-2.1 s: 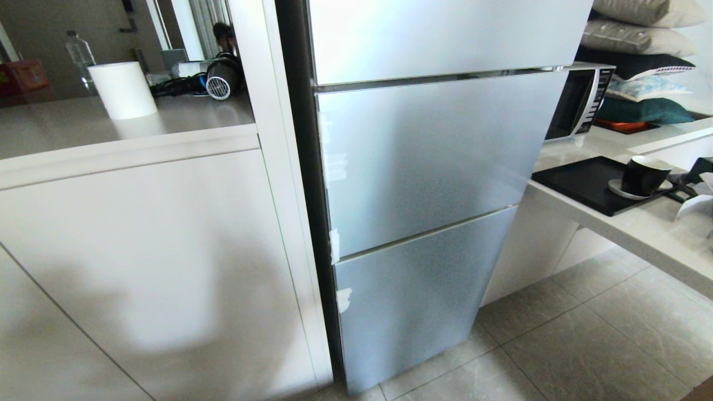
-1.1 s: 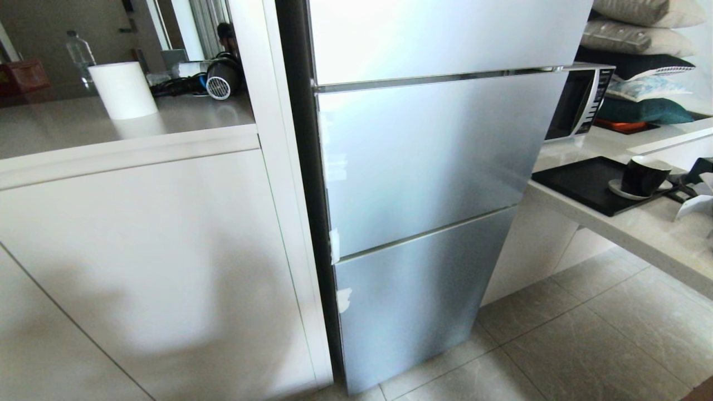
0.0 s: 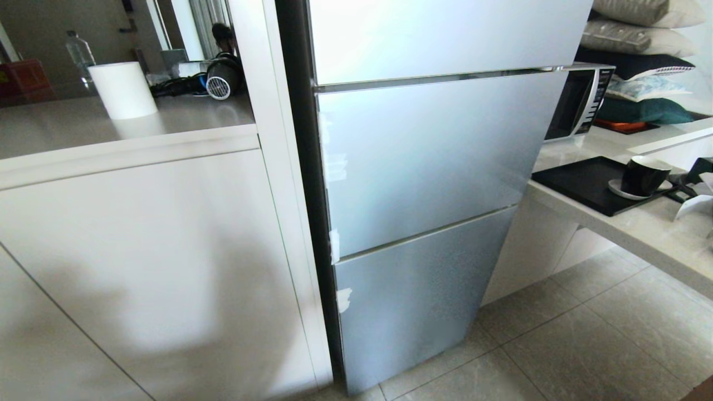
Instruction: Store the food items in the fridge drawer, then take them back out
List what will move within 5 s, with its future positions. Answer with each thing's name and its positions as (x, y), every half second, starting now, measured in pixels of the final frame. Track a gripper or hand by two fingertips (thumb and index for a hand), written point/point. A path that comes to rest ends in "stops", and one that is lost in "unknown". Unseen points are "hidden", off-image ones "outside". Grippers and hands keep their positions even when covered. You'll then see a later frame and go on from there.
human hand: outside outside outside outside outside outside outside (674, 194)/(670, 187) (687, 161)/(680, 165) outside outside
robot's left gripper: outside outside outside outside outside outside outside (98, 289)/(100, 289) (200, 206)/(202, 205) (246, 182)/(247, 182) (286, 141)/(288, 140)

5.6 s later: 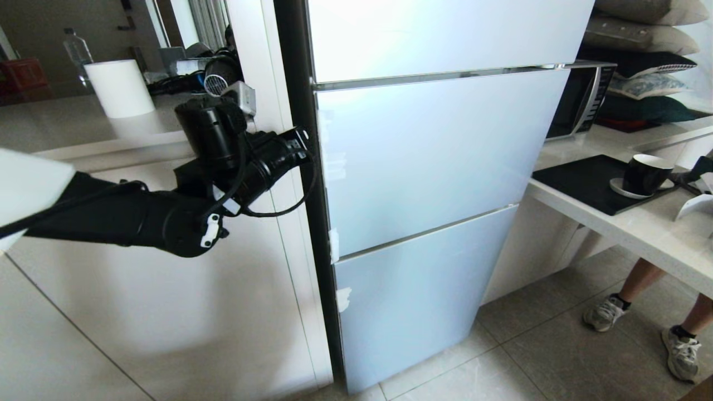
silver fridge door: (430, 159) (430, 159) (430, 159) (432, 160) (439, 164) (446, 169) (488, 196) (561, 219) (620, 206) (621, 186) (620, 183)
robot's left gripper: (302, 129)/(303, 128) (306, 128)/(308, 127) (318, 133)/(320, 132) (333, 141)/(334, 141) (347, 150)/(349, 150) (355, 166)/(357, 166) (376, 177)/(379, 177) (316, 196)/(318, 197) (100, 267)/(103, 267) outside outside

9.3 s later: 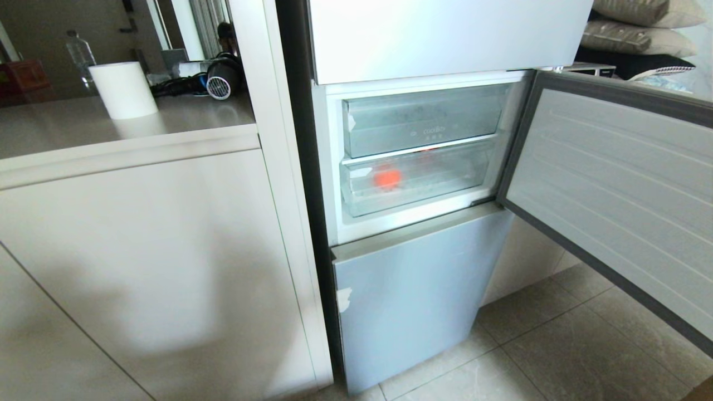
silver fridge door: (622, 187) (655, 197) (696, 236) (704, 247) (704, 247) (704, 247) hidden hidden hidden hidden hidden
clear plastic fridge drawer: (418, 176) (481, 182) (573, 196) (594, 200) stops
red apple: (424, 157) (487, 162) (575, 173) (595, 176) stops
orange fruit: (385, 177) (441, 181) (522, 190) (539, 194) stops
robot's right gripper: outside outside outside outside outside outside (586, 249)/(587, 249) (541, 241)/(542, 241) (520, 229)/(533, 230) (498, 220)/(529, 218) (494, 200)/(532, 197)

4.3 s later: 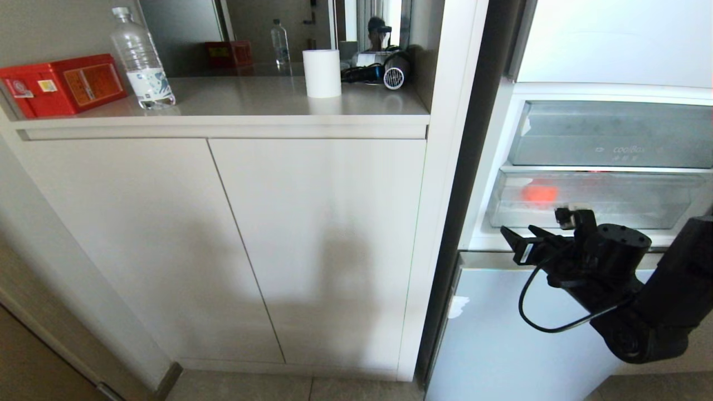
robot's right gripper: (503, 227)/(530, 226) (495, 206)/(531, 203) (493, 193)/(533, 191) (497, 187)/(539, 185) (499, 181)/(542, 179) (499, 185)/(541, 183) (495, 193)/(537, 191) (495, 190)/(537, 188) (495, 187)/(538, 185) (494, 189)/(516, 187) (497, 184)/(499, 184)

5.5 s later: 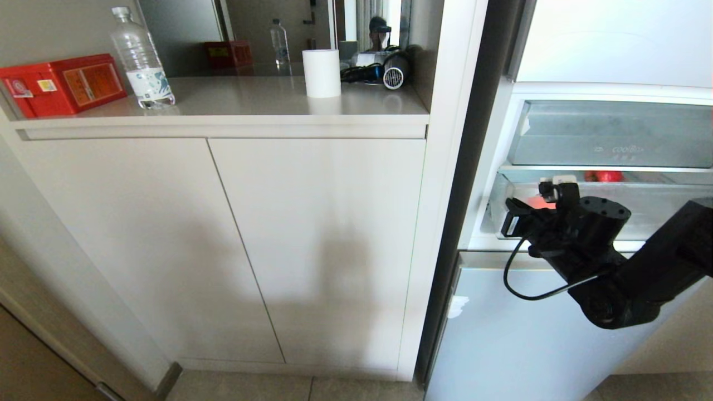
clear plastic fridge drawer: (600, 206) (607, 217) (607, 217) (607, 217) (607, 217) (609, 221) (611, 225) (614, 231) (617, 238) (619, 242) (621, 244)
red apple: (604, 178) (623, 190) (624, 190) (624, 190) (624, 190) (630, 195) (637, 199) (645, 205) (656, 211) (661, 215) (665, 217)
orange fruit: (545, 204) (563, 221) (567, 223) (567, 223) (567, 223) (573, 228) (580, 233) (589, 240) (598, 250) (603, 255) (605, 258)
robot's right gripper: (505, 202)/(506, 202) (521, 235)/(538, 234) (568, 239)/(614, 239) (626, 177)/(686, 180) (601, 183)/(655, 184) (594, 191)/(645, 193) (609, 210)/(662, 212) (627, 220)/(684, 223) (641, 231)/(702, 236) (661, 246)/outside (665, 251)/outside

